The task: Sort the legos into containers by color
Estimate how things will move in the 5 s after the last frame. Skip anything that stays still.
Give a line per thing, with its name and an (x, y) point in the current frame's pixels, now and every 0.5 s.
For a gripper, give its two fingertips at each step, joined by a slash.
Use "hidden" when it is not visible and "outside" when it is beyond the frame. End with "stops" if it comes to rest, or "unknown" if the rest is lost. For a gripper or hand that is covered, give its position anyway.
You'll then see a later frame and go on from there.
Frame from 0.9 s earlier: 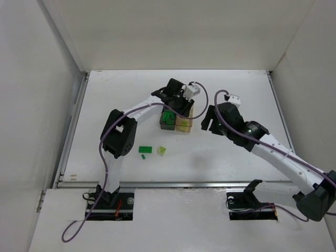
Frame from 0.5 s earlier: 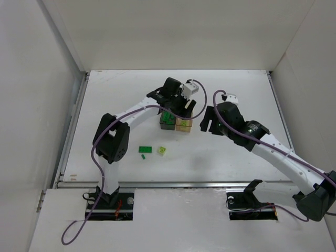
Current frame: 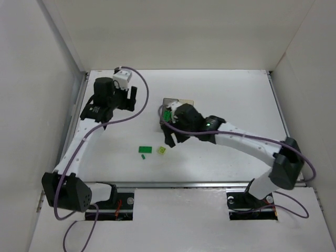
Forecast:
lime green square lego brick: (162, 150) (162, 150) hidden hidden (187, 115) (187, 118) stops
dark green rectangular lego brick: (145, 150) (145, 150) (145, 150) (145, 150) (145, 150) (145, 150) (145, 150) hidden hidden hidden (169, 117)
robot's left gripper: (121, 96)/(136, 101) (104, 119)/(119, 120) (104, 118)/(119, 118) (117, 118)/(129, 125) (143, 130)/(145, 147) (147, 134)/(141, 151) (150, 139)/(147, 156) (152, 145)/(150, 158) (152, 146)/(152, 151) (167, 108)/(169, 113) (169, 105)/(176, 110)
robot's right gripper: (166, 142)/(178, 134) (155, 155)/(163, 144) (158, 153)/(161, 149) (162, 127)/(168, 125) (186, 114)/(191, 114) (179, 113)/(191, 113) (183, 116)/(195, 116) (185, 118)/(197, 118) (186, 119)/(199, 119) (187, 116)/(199, 117) (190, 115)/(202, 116)

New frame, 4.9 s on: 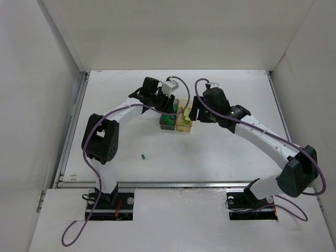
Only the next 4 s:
tiny dark green lego piece: (143, 156) (143, 156) hidden hidden hidden hidden (169, 114) stops
robot's left gripper: (170, 108)/(174, 111) (153, 93)/(164, 97) (87, 112)/(101, 106) stops
robot's right gripper: (190, 115)/(202, 116) (178, 126)/(190, 123) (140, 155)/(148, 150) (139, 161)/(141, 159) (141, 156)/(141, 156) (172, 101)/(172, 101) (162, 110)/(174, 108) (205, 82)/(221, 86) (254, 100)/(271, 110)

